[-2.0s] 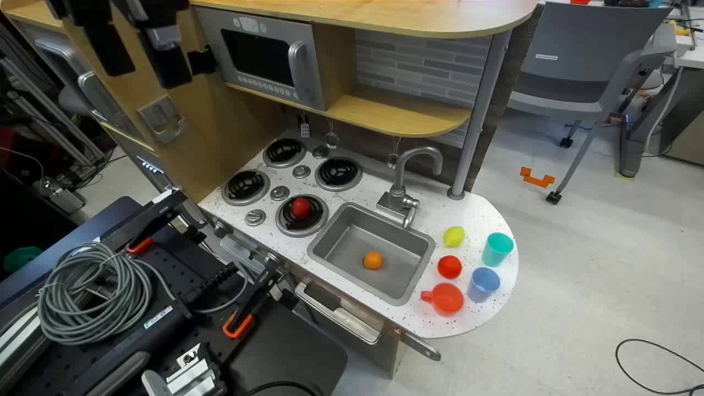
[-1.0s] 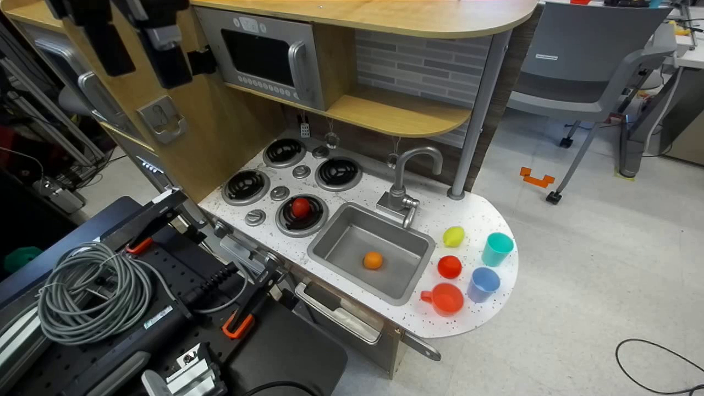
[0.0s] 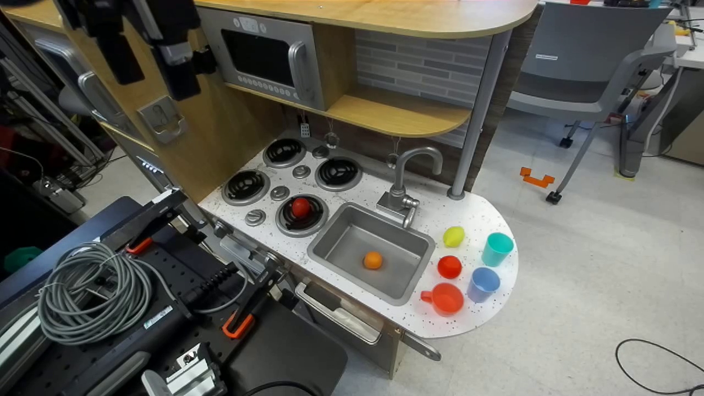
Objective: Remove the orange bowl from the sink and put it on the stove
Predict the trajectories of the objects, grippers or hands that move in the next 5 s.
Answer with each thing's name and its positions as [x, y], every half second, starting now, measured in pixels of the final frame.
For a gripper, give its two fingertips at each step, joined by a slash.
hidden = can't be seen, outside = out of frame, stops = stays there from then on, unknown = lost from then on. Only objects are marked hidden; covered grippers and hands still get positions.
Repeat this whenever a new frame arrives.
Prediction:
orange toy fruit: [373, 261] [373, 261] [373, 261] [373, 261] [373, 261] [373, 261] [373, 261] [373, 260] [375, 256] [377, 251] [374, 246]
gripper: [186, 97]/[136, 83] [273, 145]/[223, 129] [326, 195]/[281, 178] [368, 210]/[324, 195] [388, 233]/[347, 218] [384, 246]/[347, 232] [385, 263]/[351, 248] [389, 271]/[357, 257] [385, 270]/[361, 261] [382, 267]/[367, 263] [387, 253]/[370, 249]

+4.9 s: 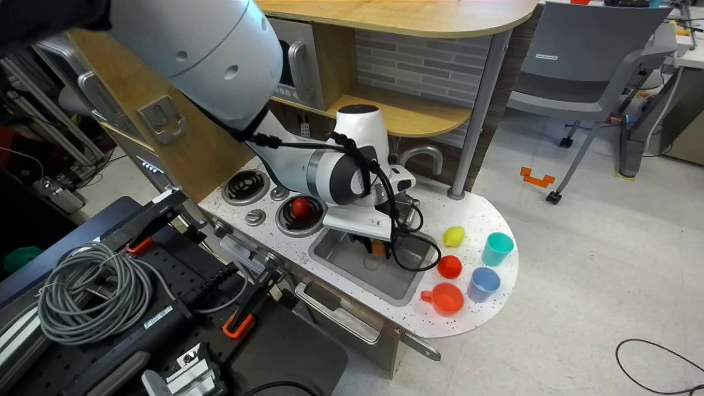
orange toy fruit: [378, 248] [361, 242] [311, 214] [277, 184] [266, 168] [263, 164] [264, 172] [269, 192] [278, 217] [288, 229] [298, 235]
gripper: [388, 256]/[372, 252] [374, 254]/[355, 249] [320, 227]/[301, 223] [289, 191]/[270, 191] [276, 168]/[257, 175] [277, 154]/[260, 162] [276, 178]/[258, 185] [282, 198]/[265, 204] [288, 225]/[271, 230] [302, 239]/[284, 244] [313, 247]/[296, 251]

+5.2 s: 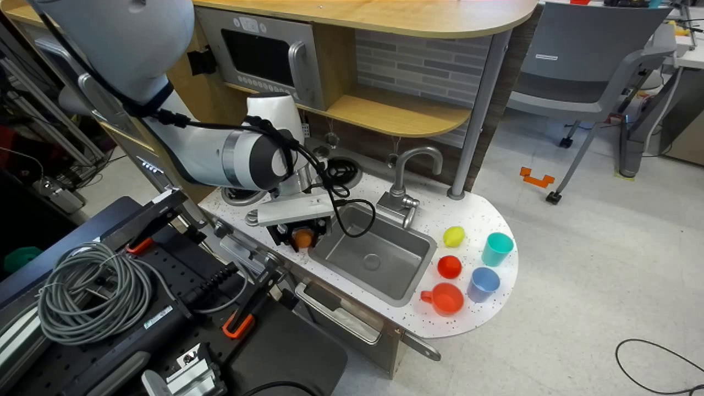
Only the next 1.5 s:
gripper: [315, 247]/[298, 250] [325, 237]/[294, 243] [342, 235]/[303, 235] [361, 250]/[318, 238]

